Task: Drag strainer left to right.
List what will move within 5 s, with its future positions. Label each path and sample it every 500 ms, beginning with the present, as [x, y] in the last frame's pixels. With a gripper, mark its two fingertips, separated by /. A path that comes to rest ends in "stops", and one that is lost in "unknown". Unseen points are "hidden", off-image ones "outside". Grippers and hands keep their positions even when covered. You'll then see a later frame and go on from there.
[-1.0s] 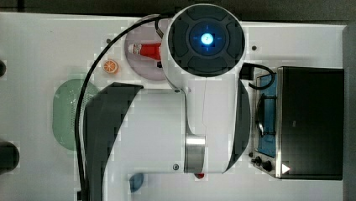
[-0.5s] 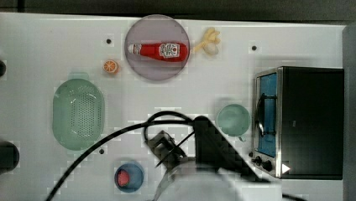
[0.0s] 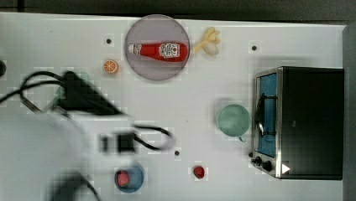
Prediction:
green oval strainer: [78, 114] [78, 114] [78, 114] [79, 115] [84, 115] [92, 114] [108, 116] [143, 118] [169, 114] [187, 116] [195, 117]
gripper: [120, 139]/[87, 111] [61, 145]/[45, 121] [55, 136]/[49, 110] [79, 131]/[77, 109] [102, 130]/[103, 108] [112, 129]/[112, 107] [126, 132]/[127, 110] [155, 132]/[156, 111] [183, 129]/[184, 107] [200, 129]/[202, 107] [207, 131]/[205, 109]

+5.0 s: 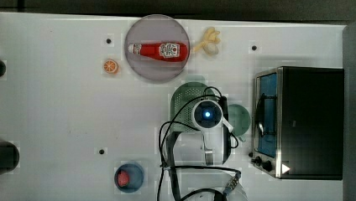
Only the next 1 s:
gripper: [207, 131]/[205, 109] [200, 123]/[193, 99] [192, 132]/[180, 103]

